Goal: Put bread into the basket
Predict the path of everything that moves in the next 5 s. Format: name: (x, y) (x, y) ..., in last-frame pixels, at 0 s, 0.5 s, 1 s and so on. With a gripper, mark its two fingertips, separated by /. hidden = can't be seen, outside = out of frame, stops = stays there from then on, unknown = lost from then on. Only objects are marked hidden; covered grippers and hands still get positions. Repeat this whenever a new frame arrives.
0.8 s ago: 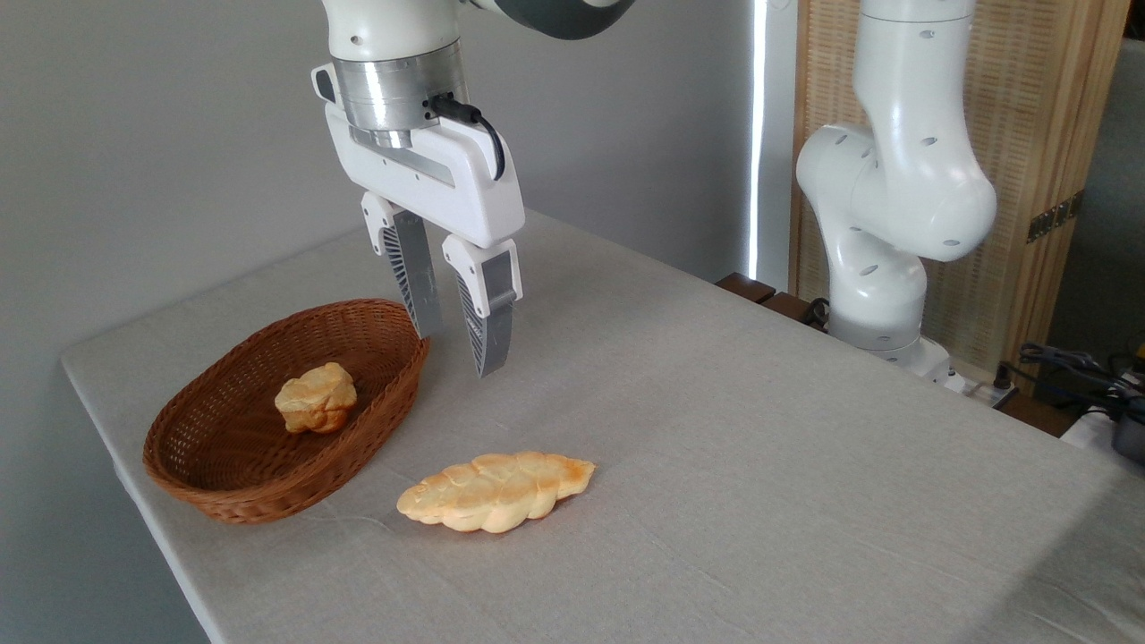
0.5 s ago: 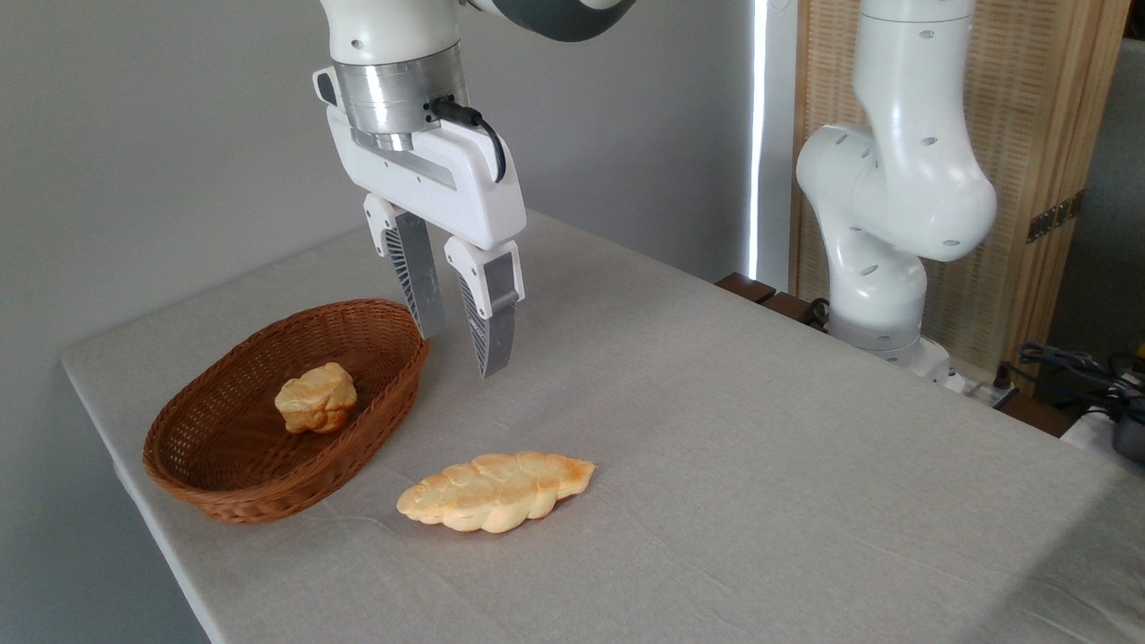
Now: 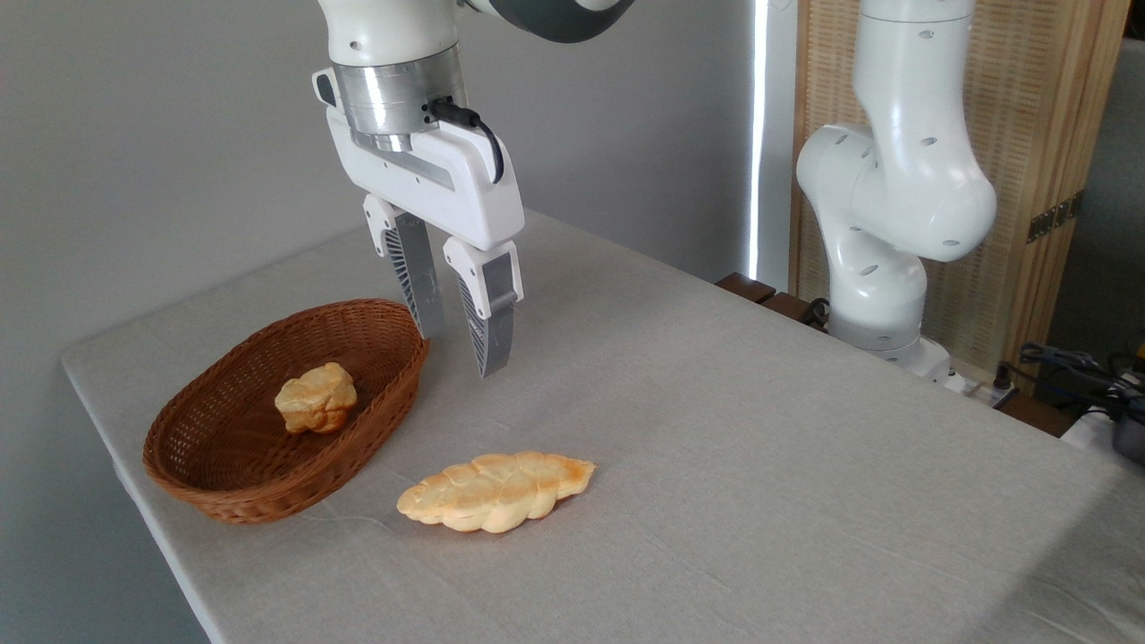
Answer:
long braided bread: (496, 490) (496, 490) (496, 490) (495, 490) (494, 489) (494, 488) (494, 488) (494, 488) (427, 432) (360, 376) (298, 381)
robot gripper: (431, 336)/(494, 376) (433, 336)/(496, 376) (439, 346)/(488, 390) (453, 379)/(490, 427) (479, 447)/(508, 498) (491, 478)/(514, 523) (493, 484)/(511, 517) (496, 490)/(508, 512) (428, 429)/(448, 450) (361, 368)/(388, 388) (310, 350)/(340, 370)

